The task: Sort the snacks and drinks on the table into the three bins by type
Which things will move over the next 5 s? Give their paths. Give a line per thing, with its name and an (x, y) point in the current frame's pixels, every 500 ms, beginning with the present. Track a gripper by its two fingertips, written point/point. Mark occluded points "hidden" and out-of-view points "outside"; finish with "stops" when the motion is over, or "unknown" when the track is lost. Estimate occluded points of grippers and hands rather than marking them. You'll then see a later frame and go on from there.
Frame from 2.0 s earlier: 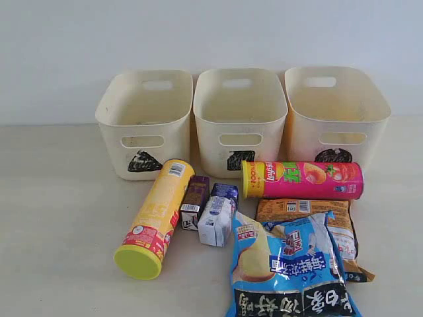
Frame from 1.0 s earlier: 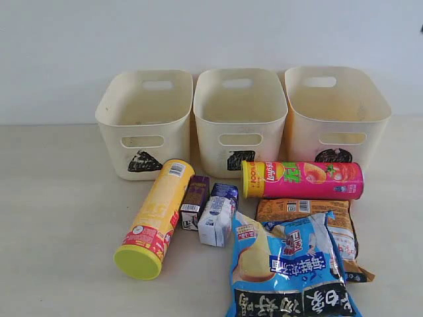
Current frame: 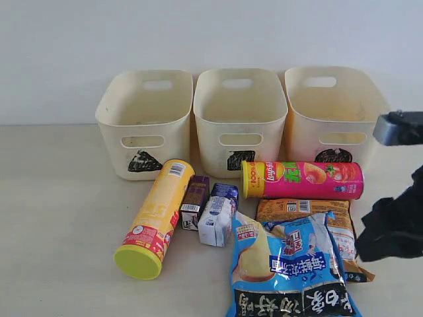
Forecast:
blue noodle packet: (290, 268) (290, 268) (289, 268) (288, 267) (288, 265) (306, 161) (388, 69) (386, 63) (360, 75) (353, 95) (352, 102)
orange noodle packet: (307, 239) (307, 239) (302, 236) (296, 233) (291, 231) stops
robot's right gripper: (356, 253)/(392, 247) (319, 262)/(375, 266) (297, 291)/(347, 297) (267, 269)/(308, 276) (268, 270)/(286, 273) (277, 176)/(293, 174) (408, 68)/outside (374, 41)/(397, 36) (351, 71)/(370, 69) (337, 81)/(378, 80) (353, 51)/(396, 46)

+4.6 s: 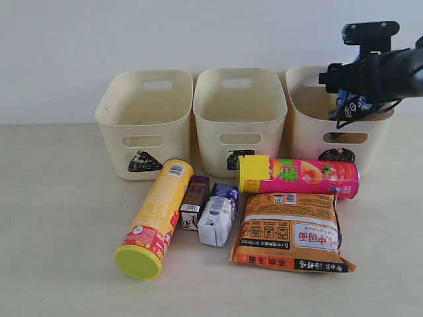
orange noodle packet: (291, 232) (291, 232) (291, 232) (291, 232) (291, 232) (291, 232) (291, 232) (291, 232) (282, 231) (280, 232) (284, 240)
robot's right gripper: (337, 79)/(381, 79) (364, 50)/(398, 43) (387, 52)/(387, 52) (353, 52)/(354, 52) (291, 43)/(291, 43) (296, 168)/(296, 168) (320, 198)/(338, 212) (305, 213)/(328, 236) (282, 206)/(304, 226) (289, 219)/(302, 230) (290, 220)/(303, 229)

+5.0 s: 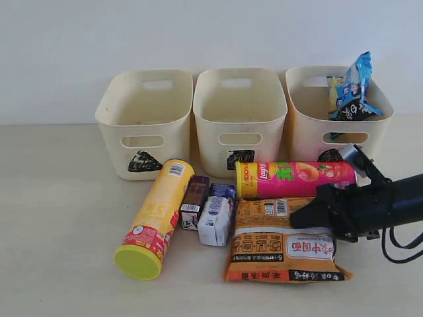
orange noodle packet: (284, 240) (288, 210) (311, 129) (381, 69) (374, 64) (347, 91) (330, 108) stops
robot's right gripper: (290, 220)/(303, 229) (289, 182)/(298, 188) (314, 105)/(326, 109) (396, 36)/(415, 40) (379, 42)/(396, 47) (344, 62)/(364, 69) (362, 35)/(367, 36) (395, 82)/(395, 82) outside (344, 173)/(344, 172) (300, 187)/(319, 161)

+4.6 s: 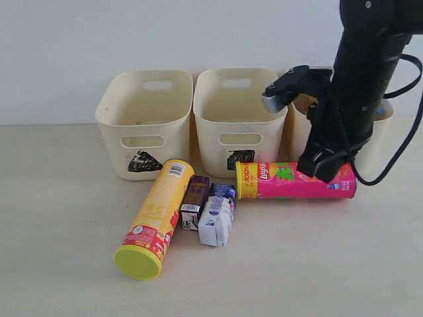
pink chip can: (296, 180) (296, 180) (296, 180) (299, 181) (302, 182) (306, 183) (310, 163) (313, 125) (309, 67) (241, 38) (148, 35)
robot's right gripper: (324, 179)/(325, 178) (298, 196)/(313, 164) (289, 201)/(290, 160) (278, 202)/(280, 163) (283, 204)/(286, 166) (284, 203)/(288, 169) (292, 194)/(301, 160) (290, 137)/(314, 105) (280, 47)/(320, 35) (221, 10)/(267, 4) (128, 20)/(170, 16)

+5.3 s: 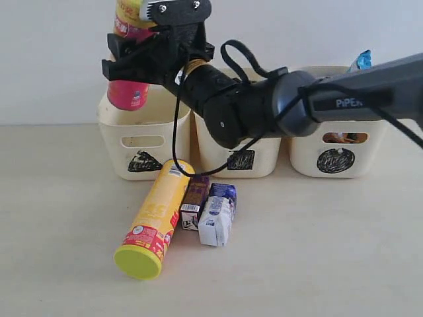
pink chip can: (133, 47) (143, 79) (148, 100) (148, 111) (147, 115) stops
robot's right gripper: (117, 41)/(155, 36) (130, 73)/(164, 72) (133, 95)/(165, 93) (130, 96)/(169, 93) (138, 76)/(164, 70) (270, 103)/(270, 103) (374, 108)/(374, 108) outside outside outside outside

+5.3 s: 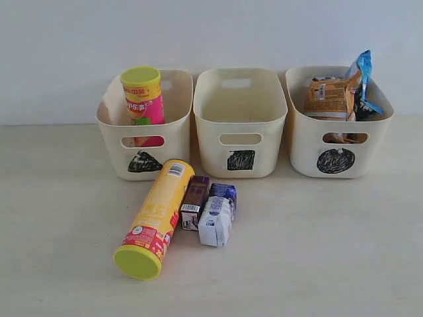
yellow chip can: (155, 219) (155, 219) (155, 219) (155, 219) (154, 219) (150, 219) (143, 207) (128, 163) (116, 73) (106, 40) (81, 59)
robot's left gripper: outside outside (60, 173)/(63, 175) (92, 190)/(135, 209) (125, 198)/(165, 211) (131, 210)/(172, 219) (133, 221)/(169, 230) (114, 162)/(154, 171) (102, 70)/(145, 77) (84, 36)/(125, 49) (65, 70)/(102, 75)

